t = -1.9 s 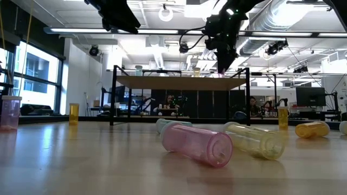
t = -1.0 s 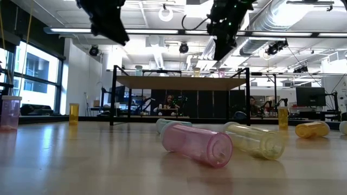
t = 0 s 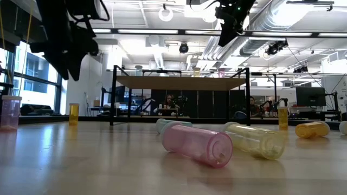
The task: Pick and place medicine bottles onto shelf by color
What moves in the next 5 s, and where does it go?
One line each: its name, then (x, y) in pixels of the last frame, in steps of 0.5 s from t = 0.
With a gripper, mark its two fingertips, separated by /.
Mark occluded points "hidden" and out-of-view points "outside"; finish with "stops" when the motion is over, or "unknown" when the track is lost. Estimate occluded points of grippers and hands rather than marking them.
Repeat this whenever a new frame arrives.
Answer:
amber pill bottle: (74, 114) (74, 114) (74, 114) (73, 114) (73, 114) (77, 105) (88, 81) (105, 54) (131, 36) (153, 41) (163, 57)
robot's left gripper: (67, 79)/(76, 80) (71, 92)/(82, 93) (69, 98)/(80, 99) (67, 104)/(79, 106) (68, 107)/(79, 109) (70, 107)/(76, 109) (80, 84)/(86, 86) (103, 49)/(109, 48) (129, 30)/(133, 29) (151, 37)/(155, 36) (160, 55)/(164, 54)

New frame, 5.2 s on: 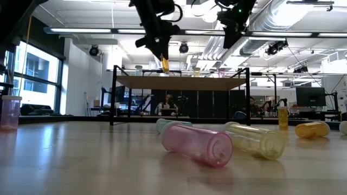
amber pill bottle: (165, 64) (164, 73) stops
robot's left gripper: (162, 60)/(166, 59) (161, 70)/(165, 69) (161, 71)/(165, 70) (161, 71)/(165, 70) (160, 71)/(168, 70) (163, 55)/(171, 53) (159, 44)/(164, 42) (154, 42)/(159, 40) (142, 38)/(148, 34) (130, 53)/(137, 49) (116, 59)/(122, 54)
robot's right gripper: (225, 49)/(228, 49) (225, 49)/(228, 49) (225, 49)/(228, 49) (225, 49)/(228, 49) (225, 49)/(228, 49) (225, 49)/(228, 49) (227, 48)/(230, 51) (235, 43)/(236, 46) (256, 45)/(257, 50) (272, 50)/(273, 55) (268, 42)/(269, 51)

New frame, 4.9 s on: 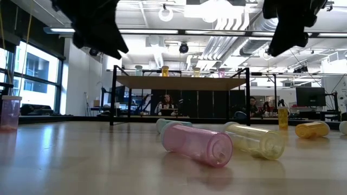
pinkish-purple pill bottle: (10, 113) (10, 113) (10, 113) (10, 113) (10, 113) (10, 113) (10, 113) (10, 113) (9, 113) (10, 112) (55, 87)
robot's left gripper: (121, 58)/(127, 52) (102, 59)/(106, 51) (79, 37)/(78, 22) (43, 58)/(42, 49) (10, 70)/(16, 63) outside/(4, 82) (4, 92)/(17, 95) (5, 98)/(19, 101) (5, 99)/(16, 102) (8, 99)/(16, 101) (48, 79)/(54, 78)
robot's right gripper: (270, 49)/(272, 56) (262, 7)/(259, 23) (256, 15)/(252, 30) (254, 14)/(250, 29) (242, 22)/(239, 34) (234, 29)/(233, 39) stops

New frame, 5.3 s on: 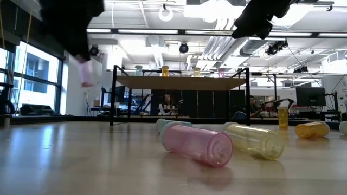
pinkish-purple pill bottle: (85, 70) (142, 46) (167, 35) (170, 31) (173, 29) (175, 29) (178, 29) (184, 20) (193, 1) hidden hidden
robot's left gripper: (84, 63)/(89, 61) (139, 41)/(142, 35) (163, 29)/(164, 24) (166, 24)/(167, 19) (167, 23)/(169, 18) (170, 22)/(172, 16) (172, 24)/(174, 18) (171, 26)/(175, 17) (181, 7)/outside outside outside
robot's right gripper: (235, 28)/(232, 38) (224, 14)/(221, 24) (206, 8)/(203, 20) (184, 19)/(183, 30) (173, 27)/(173, 39) (173, 28)/(173, 36) (173, 29)/(173, 35) (177, 30)/(177, 35) outside/(189, 5) outside outside

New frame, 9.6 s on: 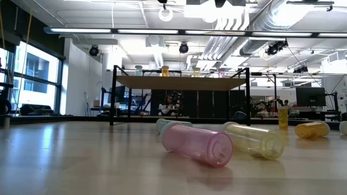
pinkish-purple pill bottle: hidden hidden hidden hidden hidden (191, 31) (195, 44) (196, 42) stops
robot's left gripper: outside outside outside (193, 2)/outside (192, 17)/(195, 14) (195, 41)/(197, 39) (197, 49)/(199, 47) (198, 46)/(201, 44) (198, 45)/(201, 43) (199, 44)/(201, 42) (198, 44)/(202, 40)
robot's right gripper: outside outside outside/(192, 1) (205, 28)/(207, 32) (209, 19)/(210, 24) outside (196, 23)/(194, 29) (197, 31)/(196, 37) stops

